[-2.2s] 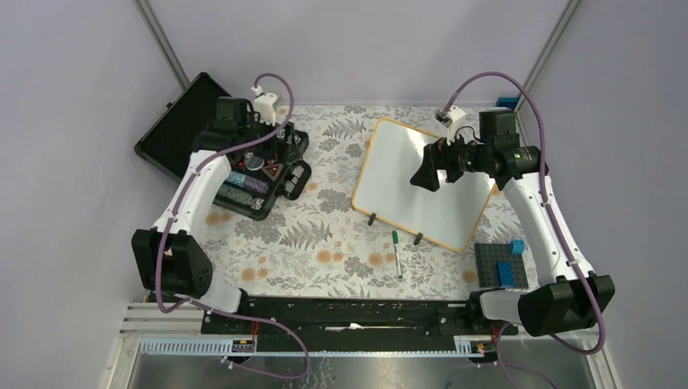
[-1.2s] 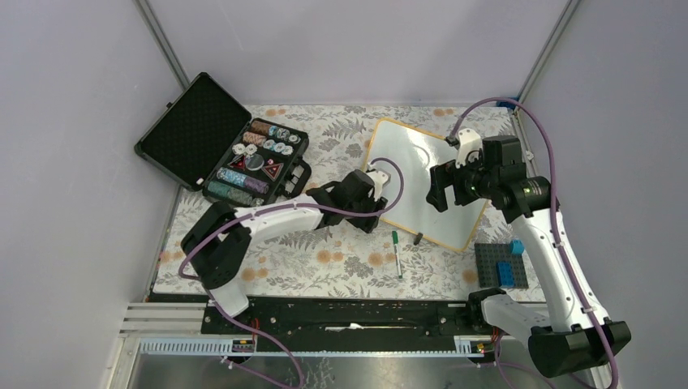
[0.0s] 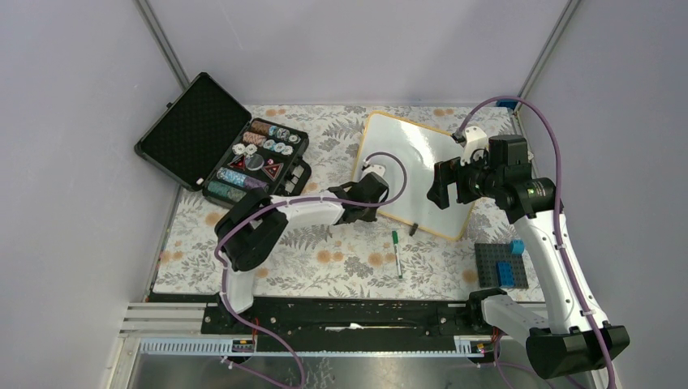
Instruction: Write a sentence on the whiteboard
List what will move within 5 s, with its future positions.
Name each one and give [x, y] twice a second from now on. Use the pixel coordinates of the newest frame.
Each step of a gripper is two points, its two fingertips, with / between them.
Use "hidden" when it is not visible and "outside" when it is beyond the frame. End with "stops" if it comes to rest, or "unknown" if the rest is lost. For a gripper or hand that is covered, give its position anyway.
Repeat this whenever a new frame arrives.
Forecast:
yellow-framed whiteboard: [417, 174] [388, 160] [384, 159] [384, 159] [385, 159] [385, 159] [385, 159] [384, 160] [377, 162] [370, 163] [354, 172]
robot's left gripper: [366, 211]/[369, 211] [344, 207]/[347, 207] [346, 210]/[360, 210] [359, 209]/[379, 212] [322, 172]/[339, 174] [315, 170]/[329, 178] [324, 169]/[335, 174] [333, 171]/[334, 171] [325, 175]/[326, 175] [309, 175]/[320, 179] [271, 155]/[291, 162]
robot's right gripper: [429, 194]/[456, 184] [424, 196]/[450, 185] [420, 203]/[445, 194] [409, 208]/[427, 200] [406, 207]/[418, 201] [404, 205]/[413, 201] [405, 205]/[411, 203] [407, 205]/[411, 203] [407, 205]/[411, 203] [406, 205]/[410, 203] [394, 211]/[397, 208]

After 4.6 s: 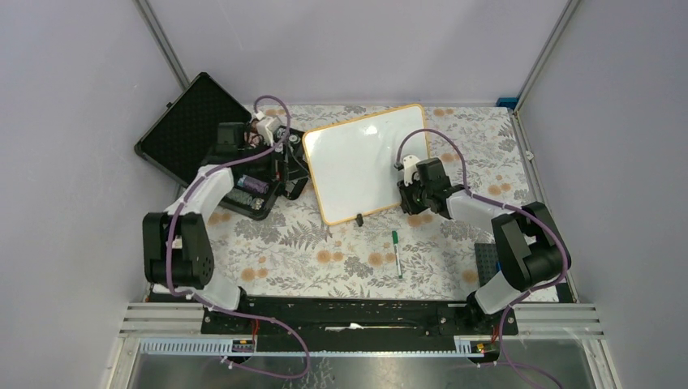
yellow-framed whiteboard: [368, 163] [349, 175] [342, 177] [336, 179] stops
white marker pen: [397, 255] [397, 255] [397, 255] [397, 255] [398, 254] [400, 254] [405, 242] [387, 236] [375, 243] [373, 244] [369, 215]
green marker cap: [394, 237] [394, 237] [394, 237] [394, 237] hidden hidden [391, 224] [372, 220] hidden hidden hidden
robot's left gripper: [293, 167]/[309, 173] [269, 152]/[290, 158] [263, 143]/[284, 146] [259, 132]/[281, 139] [264, 134]/[286, 142] [263, 132]/[287, 139] [273, 130]/[297, 141] [334, 167]/[338, 199] [358, 217]/[349, 244] [354, 239]/[353, 241] [341, 208]/[341, 210]
robot's right gripper: [403, 206]/[406, 204] [389, 210]/[392, 208] [379, 210]/[382, 207] [377, 205]/[390, 191] [391, 247]/[402, 234] [394, 250]/[402, 241] [401, 238]/[401, 238] [373, 214]/[373, 214] [363, 241]/[363, 241] [360, 242]/[360, 242] [369, 218]/[377, 209]

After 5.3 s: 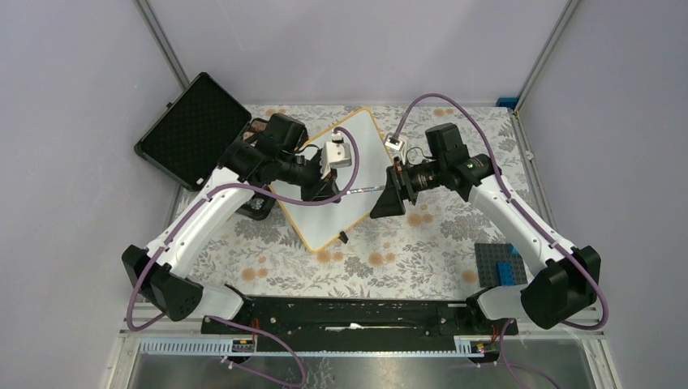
white marker pen: [361, 190] [367, 190] [372, 187] [373, 185] [373, 183] [402, 168] [412, 169] [416, 171] stops
robot's left gripper: [341, 197]/[341, 200] [350, 195]/[350, 197] [350, 196]/[350, 199] [351, 198]/[351, 200] [352, 194]/[352, 197] [344, 209]/[344, 212] [368, 256]/[368, 259] [366, 257]/[367, 259] [361, 255]/[362, 260] [360, 252]/[360, 266] [364, 222]/[368, 244]
robot's right gripper: [370, 214]/[377, 203] [363, 196]/[367, 192] [363, 192]/[365, 191] [364, 191]/[365, 191] [371, 188]/[371, 188] [400, 169]/[401, 169] [417, 166]/[418, 166] [417, 172]/[418, 172] stops

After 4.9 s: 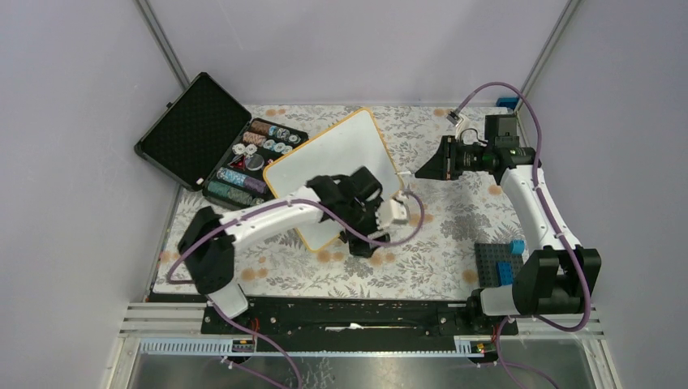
white marker pen: [420, 173] [410, 178] [400, 185] [396, 190] [394, 189] [397, 180] [400, 171] [440, 149] [457, 141] stops
robot's left gripper: [367, 233]/[370, 255] [296, 164]/[313, 179] [249, 178]/[270, 179] [257, 184]/[271, 185] [265, 176]/[271, 177] [272, 166]/[276, 167] [249, 121]/[269, 136] [369, 207]/[360, 224] [386, 216]/[375, 226] [379, 218]/[370, 225] [377, 220]/[374, 222]
robot's right gripper: [416, 174]/[417, 174] [407, 179]/[408, 179] [399, 186]/[400, 185] [392, 193]/[393, 192] [393, 194]/[393, 193] [392, 194]/[393, 193] [396, 177]/[396, 176] [446, 142]/[447, 142] [452, 142]/[454, 142] [451, 145]/[452, 145] [450, 147]/[451, 147]

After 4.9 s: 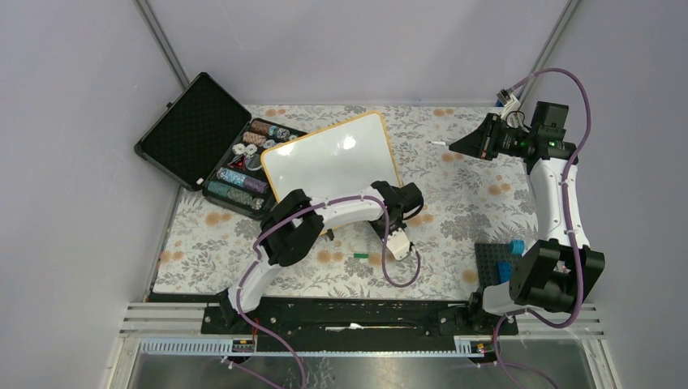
yellow-framed whiteboard: [334, 175] [343, 182] [352, 187] stops
white marker pen: [455, 145] [454, 146] [454, 147] [459, 126] [399, 136] [348, 173] [334, 182] [322, 190] stops
robot's left gripper: [377, 219]/[374, 221] [387, 229]/[384, 231] [403, 225]/[392, 233] [423, 203]/[402, 230] [299, 125]/[321, 149] [266, 158]/[279, 162] [278, 166]/[284, 169] [287, 173]/[290, 175] stops
robot's right gripper: [450, 147]/[451, 147] [450, 148]/[451, 148] [450, 148]/[451, 148] [454, 128]/[455, 128] [401, 136]/[402, 135] [342, 175]/[342, 173] [322, 187]/[323, 185] [317, 193]/[318, 191] [314, 196]/[315, 194] [309, 200]/[310, 198] [311, 194]/[312, 192]

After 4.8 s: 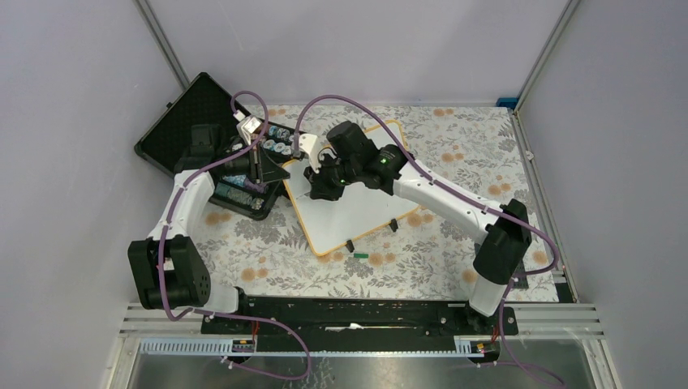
white marker pen: [317, 192] [317, 191] [317, 189] [317, 186] [321, 189] [322, 186] [324, 178] [326, 183] [329, 186] [332, 182] [334, 179]
robot's right gripper: [312, 195]/[312, 193] [312, 195]/[313, 192] [311, 185]/[312, 182] [311, 182]/[312, 179] [316, 190]/[317, 188] [318, 187]/[319, 184] [319, 179]/[320, 176] [323, 184]/[324, 182] [324, 188]/[325, 186] [330, 180]/[331, 178] [330, 180]/[331, 178]

